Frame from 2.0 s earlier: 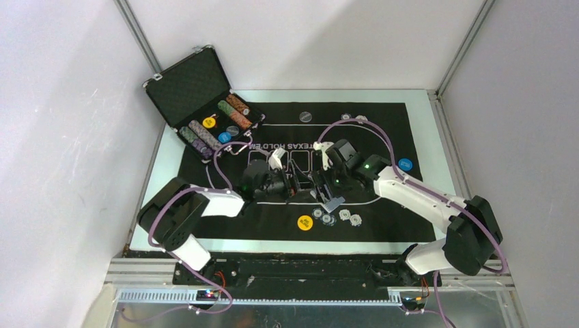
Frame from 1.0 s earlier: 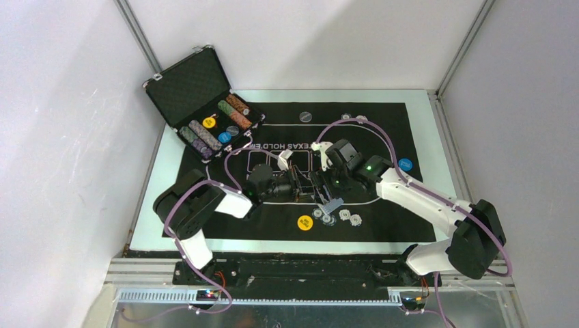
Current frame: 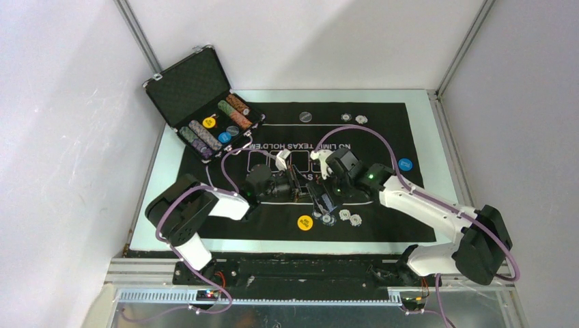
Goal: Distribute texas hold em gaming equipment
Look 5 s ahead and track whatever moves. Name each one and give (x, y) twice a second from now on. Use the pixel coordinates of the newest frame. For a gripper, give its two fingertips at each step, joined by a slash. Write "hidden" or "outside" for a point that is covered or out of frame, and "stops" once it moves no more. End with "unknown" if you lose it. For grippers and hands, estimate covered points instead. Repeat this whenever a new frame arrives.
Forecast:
right gripper: (320, 210)/(332, 204) (321, 210)/(333, 204) (321, 211)/(333, 205) (321, 211)/(333, 205) (323, 212)/(334, 206) (325, 215)/(336, 208) (325, 219)/(337, 212) stops

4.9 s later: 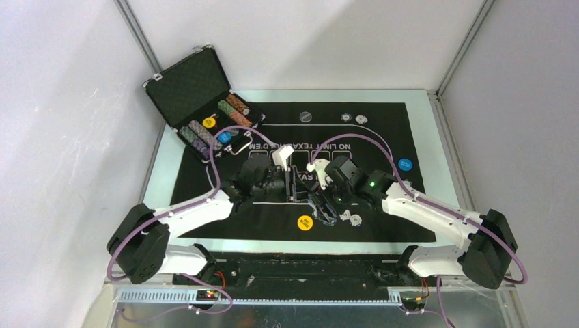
blue-backed card deck: (325, 209) (325, 208) (330, 204) (334, 201) (339, 197) (349, 190) (346, 184) (346, 182) (346, 182) (346, 183) (342, 186)
face playing card: (321, 204) (318, 198) (303, 185) (281, 150) (268, 129) (257, 159) (258, 156) (258, 158) stops
red-suit playing card: hidden hidden (330, 204) (334, 201) (339, 197) (349, 190) (346, 184) (346, 182) (346, 182) (346, 183) (342, 186)
left gripper: (310, 191)/(310, 194) (307, 190)/(307, 193) (292, 183)/(292, 186) (271, 154)/(271, 157) (262, 134)/(263, 136) (256, 163)/(256, 165) (257, 161)/(257, 164) (256, 163)/(256, 167) (256, 166)/(256, 170) (258, 162)/(255, 170) (253, 128)/(254, 146)
right gripper: (325, 221)/(337, 215) (325, 220)/(337, 214) (327, 211)/(338, 205) (329, 208)/(341, 202) (333, 204)/(345, 198) (341, 192)/(353, 187) (337, 185)/(350, 182) (336, 183)/(349, 180) (336, 183)/(349, 179) (336, 184)/(349, 180) (332, 188)/(345, 184)

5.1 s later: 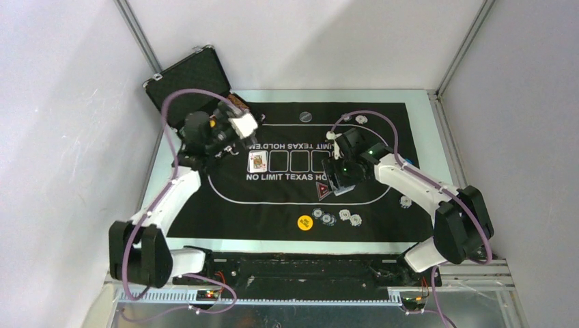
blue-backed card deck: (342, 187) (330, 197) (328, 202) (328, 204) (329, 206) (329, 207) (329, 207) (329, 206) (330, 206) (334, 203) (340, 200)
red-suit playing card: (342, 187) (330, 197) (327, 201) (326, 202) (326, 203) (326, 203) (325, 202) (323, 200) (316, 193) (298, 174) (279, 151)
black-suit playing card: hidden hidden hidden hidden hidden hidden hidden hidden (330, 206) (334, 203) (340, 200)
left gripper: (252, 124)/(254, 143) (273, 109)/(265, 119) (309, 176)/(306, 183) (314, 180)/(312, 189) (319, 183)/(317, 193) (319, 185)/(317, 191) (316, 185)/(315, 188) (313, 186)/(313, 188) (307, 185)/(307, 188) (289, 173)/(289, 176) (271, 154)/(272, 156)
right gripper: (332, 188)/(345, 184) (325, 203)/(337, 197) (325, 210)/(337, 204) (325, 212)/(337, 205) (326, 213)/(337, 207) (325, 213)/(337, 207) (326, 214)/(338, 208) (327, 214)/(338, 207) (327, 213)/(338, 207) (329, 209)/(341, 203) (333, 204)/(345, 198)

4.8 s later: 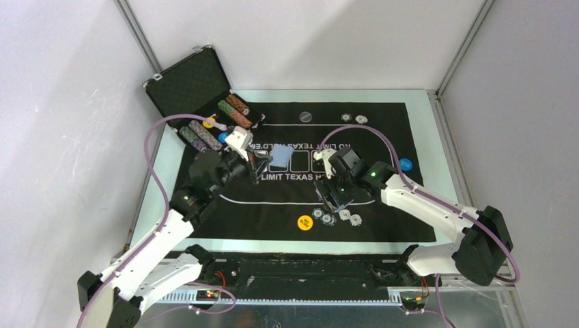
blue-backed card deck: (337, 201) (347, 196) (349, 194) (349, 193) (349, 193) (347, 194) (342, 198) (335, 204) (331, 207) stops
red-suit playing card: (281, 156) (274, 139) (275, 146) (278, 160) stops
black-suit playing card: (337, 201) (347, 196) (349, 194) (349, 193) (349, 193) (347, 194) (342, 198) (335, 204) (330, 206) stops
left gripper: (272, 158)/(272, 160) (269, 144)/(270, 147) (272, 152)/(273, 154) (276, 163)/(276, 166) (279, 163)/(276, 169) (279, 145)/(278, 156) (278, 136)/(276, 151) (282, 164)/(271, 178) (303, 179)/(298, 190) (311, 185)/(308, 194) (314, 188)/(312, 194)
right gripper: (331, 207)/(343, 200) (339, 199)/(350, 194) (340, 197)/(352, 191) (339, 196)/(352, 190) (339, 196)/(352, 190) (337, 197)/(350, 192) (333, 201)/(345, 195) (326, 208)/(338, 202) (324, 212)/(336, 205) stops

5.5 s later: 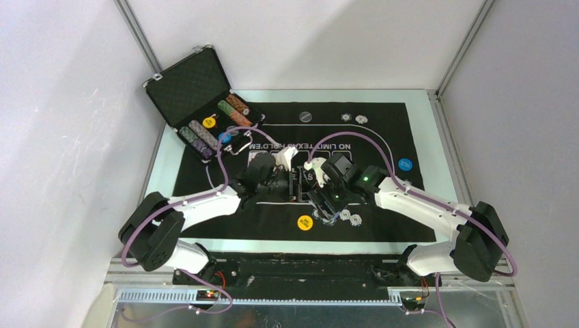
blue-backed card deck: (329, 210) (329, 209) (328, 208) (334, 203) (341, 199) (348, 195) (348, 195) (348, 195) (349, 195) (353, 193) (364, 191)
black-suit playing card: (325, 206) (314, 195) (304, 185) (291, 164) (291, 145) (298, 154) (299, 158) (299, 161) (299, 161) (299, 161) hidden
left gripper: (316, 191)/(315, 195) (305, 188)/(305, 191) (294, 185)/(294, 188) (282, 167)/(283, 169) (283, 149)/(284, 152) (294, 159)/(294, 162) (297, 162)/(297, 165) (299, 163)/(298, 168) (304, 154)/(297, 170) (279, 126)/(296, 148) (298, 137)/(307, 161)
right gripper: (326, 217)/(337, 211) (326, 217)/(337, 210) (326, 216)/(337, 209) (329, 210)/(341, 204) (335, 204)/(346, 198) (339, 198)/(351, 193) (340, 198)/(352, 193) (340, 198)/(352, 193) (341, 198)/(352, 193) (345, 196)/(357, 191) (355, 192)/(368, 189)

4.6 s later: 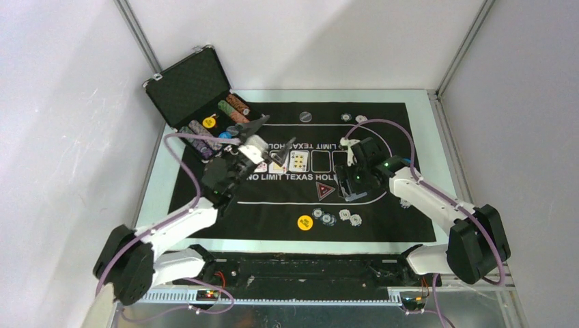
blue-backed card deck: (355, 192) (368, 190) (375, 189) stops
left gripper: (269, 116)/(295, 138) (311, 146)/(312, 171) (339, 168)/(327, 194) (343, 181)/(328, 196) (343, 188)/(322, 192) (343, 190)/(323, 192) (342, 191)/(322, 193) (341, 194)/(321, 194) (339, 197)/(319, 194) stops
right gripper: (346, 195)/(359, 190) (359, 190)/(372, 188) (366, 188)/(380, 187) stops

